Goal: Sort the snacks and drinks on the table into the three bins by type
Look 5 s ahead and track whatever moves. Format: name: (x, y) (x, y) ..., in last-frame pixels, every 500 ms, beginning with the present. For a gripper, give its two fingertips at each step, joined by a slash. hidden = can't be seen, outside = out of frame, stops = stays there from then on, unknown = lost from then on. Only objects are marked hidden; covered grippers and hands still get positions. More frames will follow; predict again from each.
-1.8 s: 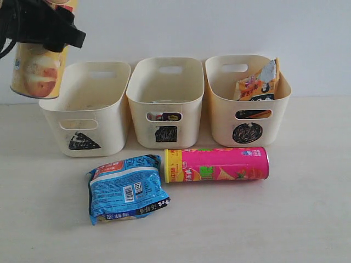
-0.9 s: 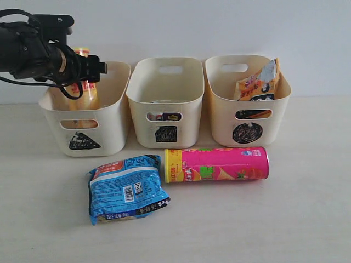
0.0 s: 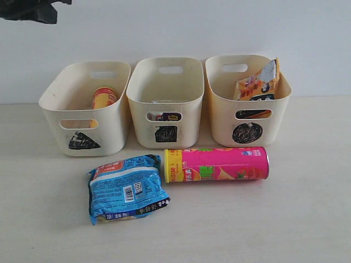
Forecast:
yellow chip can: (98, 115) (91, 114) (88, 114) (88, 114) (88, 114) (88, 114) hidden (88, 114) stops
pink chip can: (217, 164) (217, 164) (217, 164) (217, 164) (217, 164) (217, 164) (217, 164) (217, 166) (217, 159) (223, 138) (199, 86)
robot's left gripper: (52, 18)/(54, 18) (98, 31)/(100, 31) (157, 97)/(158, 99) (209, 182)/(209, 185) (217, 145)/(223, 183) (235, 145)/(239, 192) (225, 131)/(235, 171) (221, 150)/(231, 187) (219, 154)/(228, 186) (224, 122)/(243, 152) (203, 81)/(237, 101)

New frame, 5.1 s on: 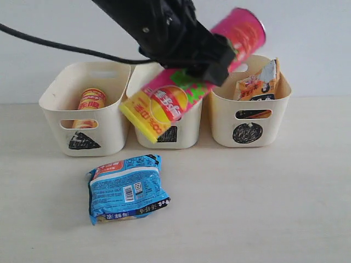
pink chip can: (193, 75) (100, 23) (91, 12) (91, 27) (97, 60) (102, 93) (105, 106) stops
robot's left gripper: (186, 64)/(222, 80) (93, 9)/(129, 8) outside (87, 28)/(116, 23) (85, 59)/(114, 55) (84, 47)/(109, 44) outside outside outside outside outside
robot's right gripper: outside outside outside outside outside outside outside outside outside outside (283, 111)/(283, 111)

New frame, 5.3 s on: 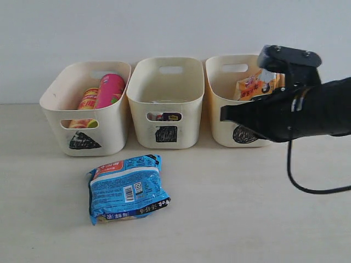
blue snack bag: (127, 190) (127, 190) (127, 190) (127, 190) (126, 190) (123, 191) (122, 190) (120, 168) (155, 102) (220, 52) (287, 28)
robot's right gripper: (244, 128)/(244, 128) (193, 171)/(193, 171) (152, 169)/(172, 174) (141, 164)/(168, 181) (134, 171)/(160, 188) (122, 181)/(146, 194) (129, 186)/(142, 192) (127, 161)/(136, 163) (137, 96)/(147, 100) (253, 33)/(260, 39) (292, 22)/(301, 28)

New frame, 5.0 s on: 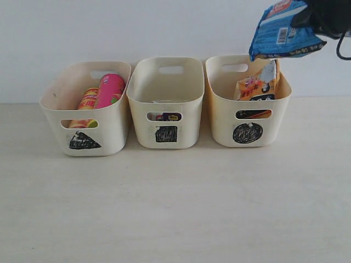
blue snack bag: (287, 28) (269, 55) (254, 77) (250, 84) (246, 90) (243, 96) stops
robot's right gripper: (292, 22)/(301, 28) (267, 69)/(276, 73) (248, 65)/(269, 73) (262, 53)/(273, 54) (330, 83)/(330, 83) outside outside outside outside outside outside

